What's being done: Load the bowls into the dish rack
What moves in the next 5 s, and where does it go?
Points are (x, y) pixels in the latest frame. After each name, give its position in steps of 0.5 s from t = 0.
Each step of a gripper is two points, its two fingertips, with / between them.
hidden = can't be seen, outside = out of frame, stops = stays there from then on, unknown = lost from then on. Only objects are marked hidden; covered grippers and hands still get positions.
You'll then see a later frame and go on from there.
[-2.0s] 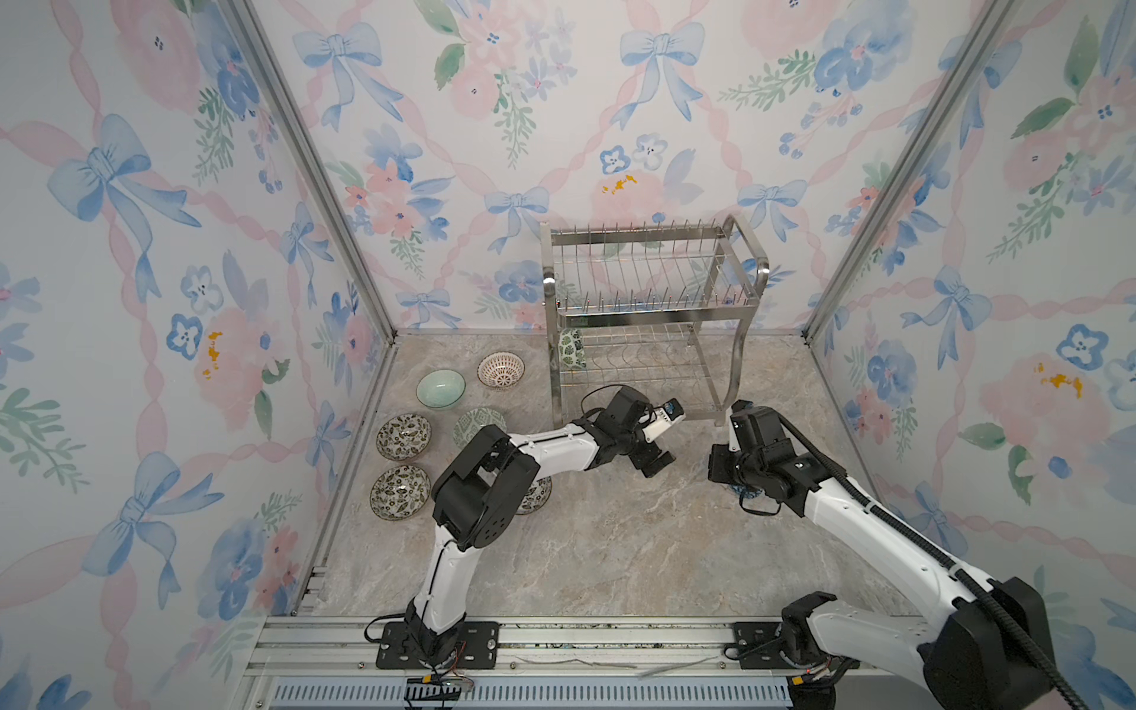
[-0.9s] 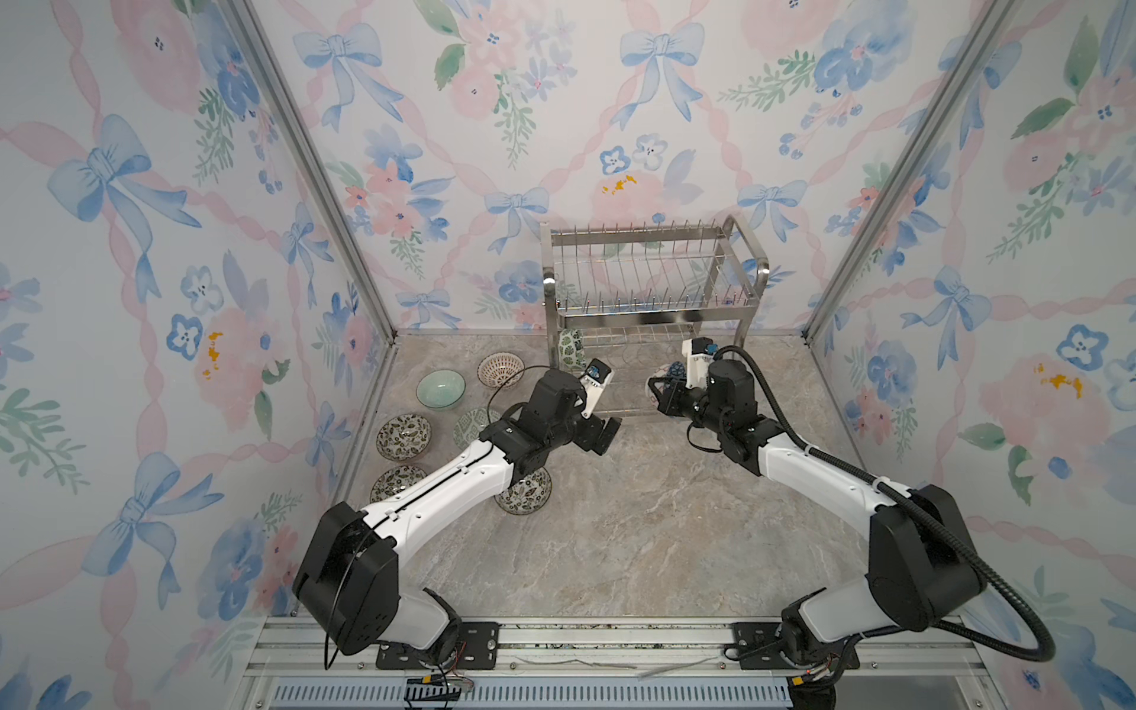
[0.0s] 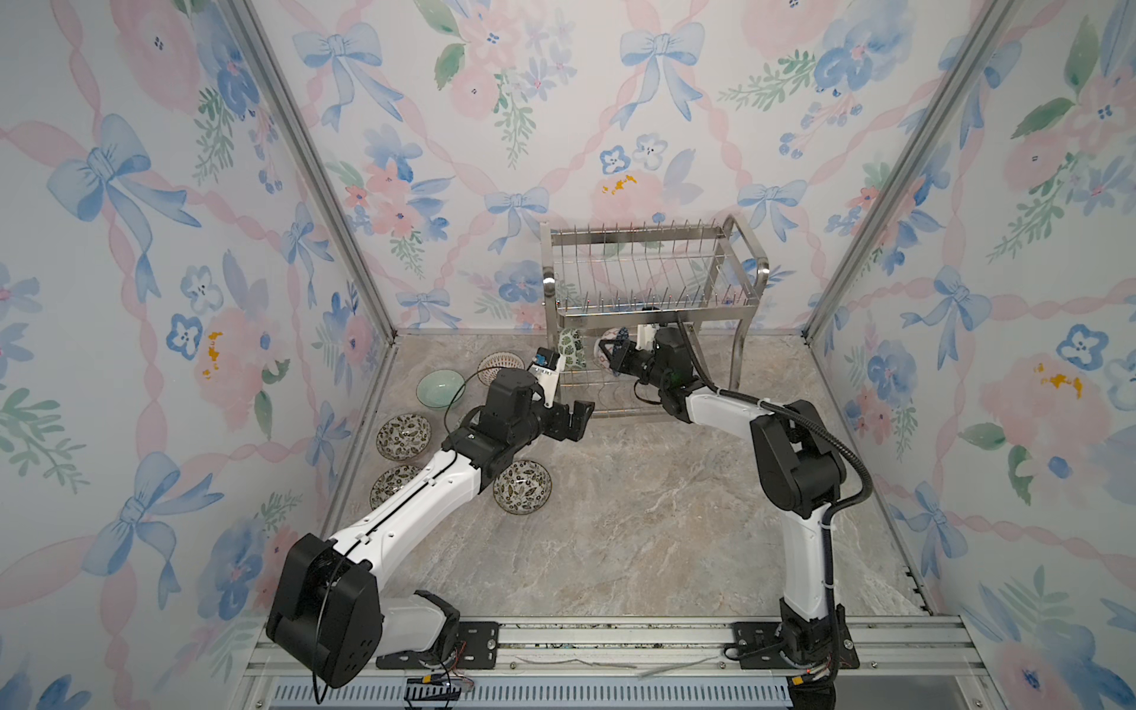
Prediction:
blue and red patterned bowl: (616, 350) (605, 346) (597, 344) (593, 344) (591, 344) stops
robot's right gripper: (600, 343)/(602, 343) (592, 339)/(594, 340) (583, 335)/(584, 336) (577, 332)/(578, 332) (575, 333)/(576, 334) (575, 335)/(577, 336) (582, 338)/(583, 339) (582, 343)/(585, 345) (583, 348)/(589, 350) (589, 354)/(597, 358) (597, 362)/(609, 366)

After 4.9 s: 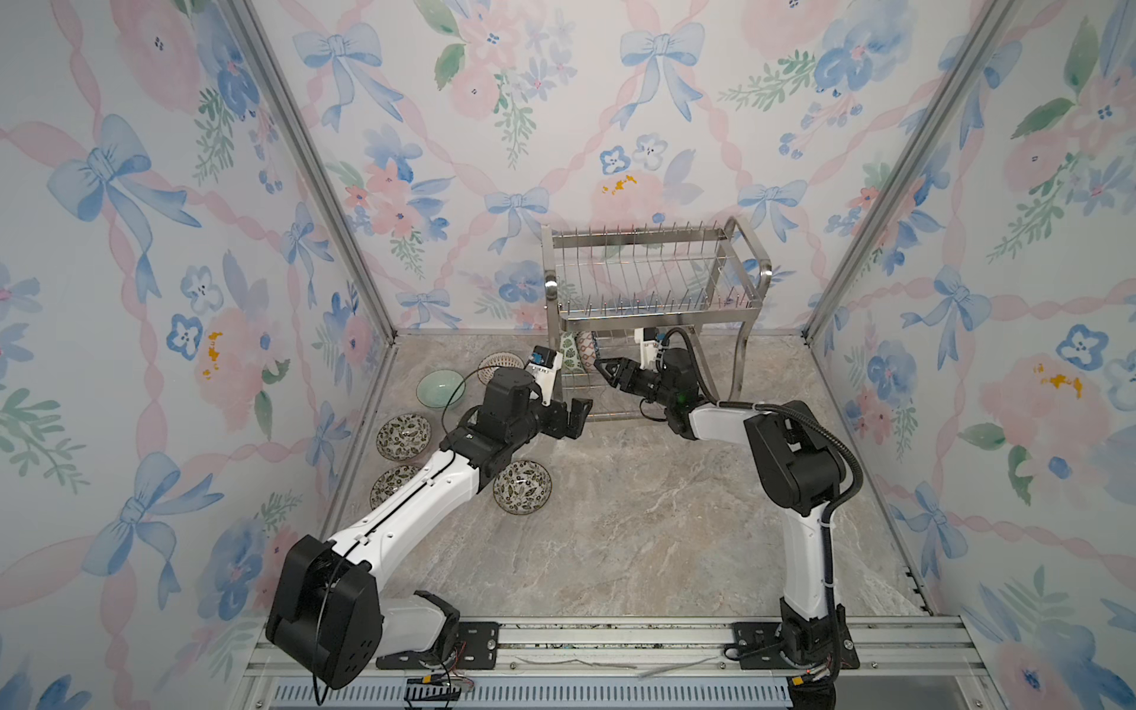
robot's left gripper: (551, 390)/(591, 403) (545, 392)/(587, 403) (536, 406)/(580, 410) (546, 416)/(589, 419) (545, 416)/(588, 418) (542, 417)/(586, 418) (540, 419)/(584, 420) (532, 421)/(576, 421) (526, 422)/(570, 422) (512, 427)/(557, 425) (470, 453)/(513, 437)
robot's right gripper: (596, 361)/(607, 365) (601, 381)/(623, 383) (643, 404)/(680, 401) (722, 401)/(768, 411) (727, 377)/(762, 386) (720, 376)/(741, 380) (720, 384)/(737, 387) (707, 388)/(724, 390) (709, 392)/(727, 395) (701, 404)/(726, 407) (632, 428)/(672, 419)

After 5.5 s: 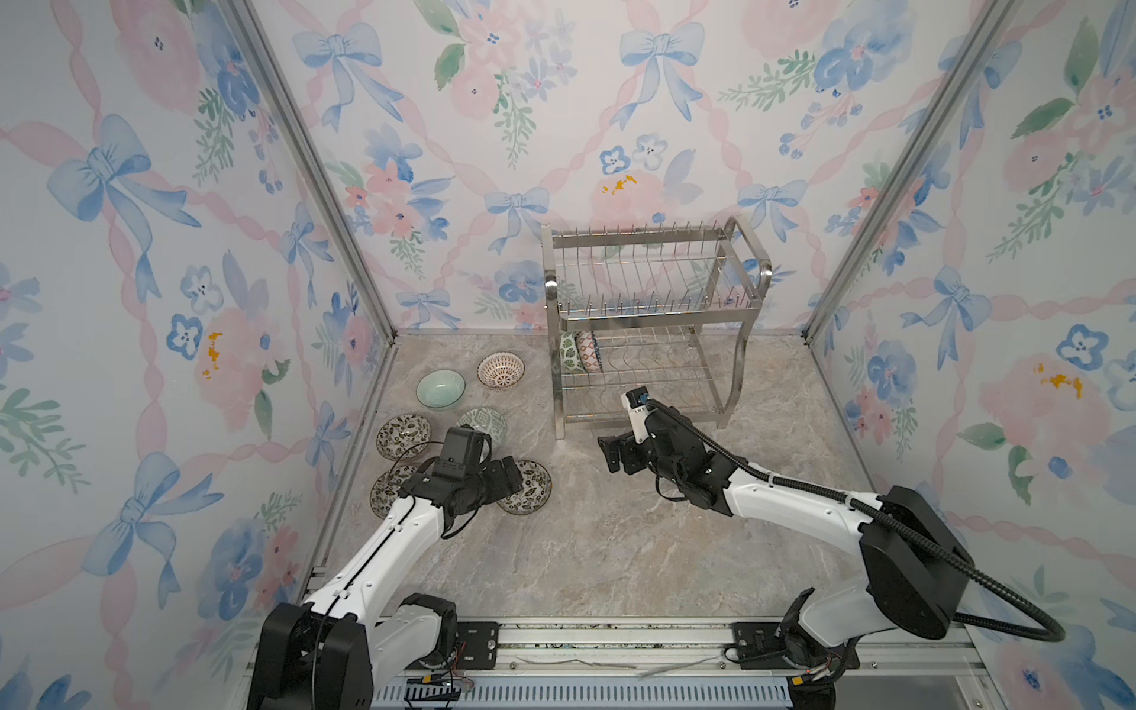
pink bowl with black floral interior: (522, 486) (522, 486) (527, 484) (540, 481) (566, 476) (611, 469) (637, 465) (637, 465) (637, 465) hidden hidden
robot's left gripper: (482, 492)/(520, 476) (494, 494)/(516, 483) (500, 492)/(509, 487) (506, 489)/(507, 488) (547, 467)/(549, 467) (600, 459)/(601, 459) (609, 460)/(619, 461) (575, 423)/(619, 425) (515, 433)/(558, 428) (522, 447)/(557, 438) (520, 445)/(554, 433)
robot's right gripper: (599, 441)/(637, 426) (598, 441)/(636, 425) (601, 437)/(639, 423) (606, 441)/(645, 429) (628, 431)/(668, 425) (663, 429)/(704, 428) (671, 436)/(712, 436) (661, 444)/(702, 441) (613, 456)/(655, 446) (590, 471)/(620, 461) (603, 476)/(621, 470)

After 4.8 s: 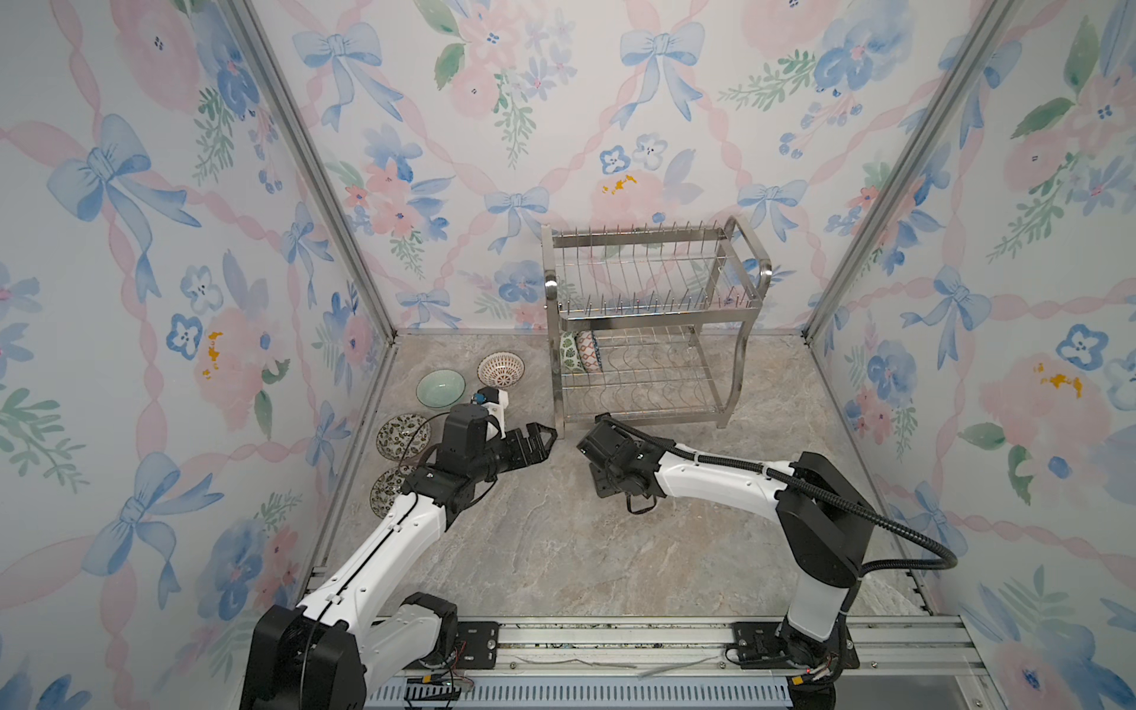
pink bowl with black floral interior: hidden hidden (634, 415) (652, 394) (653, 373) (636, 362) (619, 350) (615, 349) (610, 348) stops
robot's left gripper: (521, 444)/(556, 434) (520, 446)/(554, 434) (523, 435)/(557, 423) (558, 404)/(594, 402) (573, 401)/(611, 403) (570, 399)/(609, 403) stops
robot's right gripper: (599, 476)/(624, 468) (611, 477)/(617, 475) (606, 460)/(610, 459) (633, 396)/(636, 395) (633, 377)/(635, 377) (620, 346)/(622, 347) (606, 342)/(608, 343) (598, 335)/(599, 336) stops

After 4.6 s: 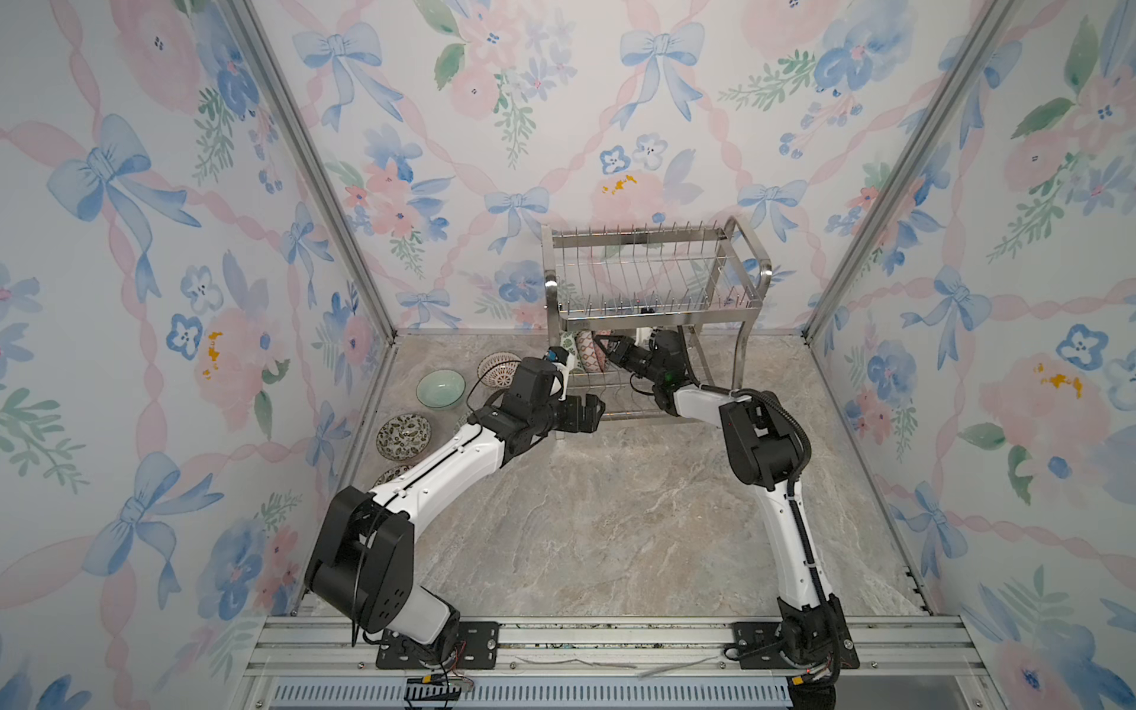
robot's left gripper: (565, 403)/(604, 407) (563, 403)/(602, 406) (564, 403)/(604, 407) (564, 404)/(604, 408) (564, 404)/(604, 408) (556, 399)/(597, 402) (520, 399)/(564, 398) (452, 433)/(499, 421) (414, 476)/(457, 458) (419, 486)/(445, 476) (436, 484)/(439, 483)
robot's right gripper: (597, 337)/(598, 338) (596, 338)/(598, 340) (595, 340)/(599, 343) (594, 340)/(601, 344) (598, 340)/(606, 344) (613, 349)/(624, 354) (614, 373)/(635, 373) (610, 404)/(651, 389) (595, 438)/(635, 412) stops

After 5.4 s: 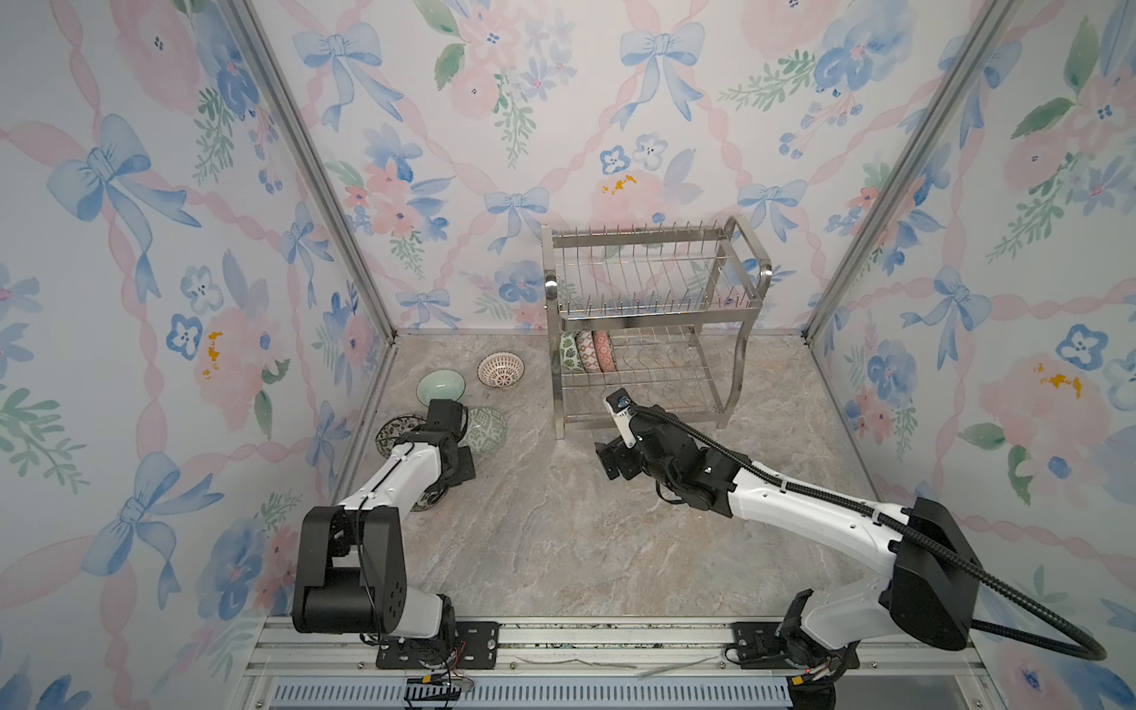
black and white floral bowl: (417, 486) (476, 483) (568, 476) (602, 474) (609, 473) (611, 472) (611, 472) hidden hidden hidden hidden
robot's left gripper: (451, 478)/(453, 478) (512, 478)/(514, 478) (599, 480)/(601, 481) (626, 486)/(628, 487) (628, 482)/(635, 485) (622, 468)/(659, 484) (608, 433)/(653, 448) (528, 424)/(574, 426) (504, 463)/(542, 450) (504, 489)/(531, 468) (510, 486)/(535, 465)
robot's right gripper: (598, 444)/(637, 419) (654, 413)/(699, 399) (689, 407)/(736, 405) (734, 414)/(782, 422) (734, 416)/(782, 426) (732, 417)/(779, 427) (728, 418)/(775, 427) (671, 432)/(717, 427) (595, 482)/(636, 462) (568, 493)/(607, 472) (571, 489)/(591, 478)

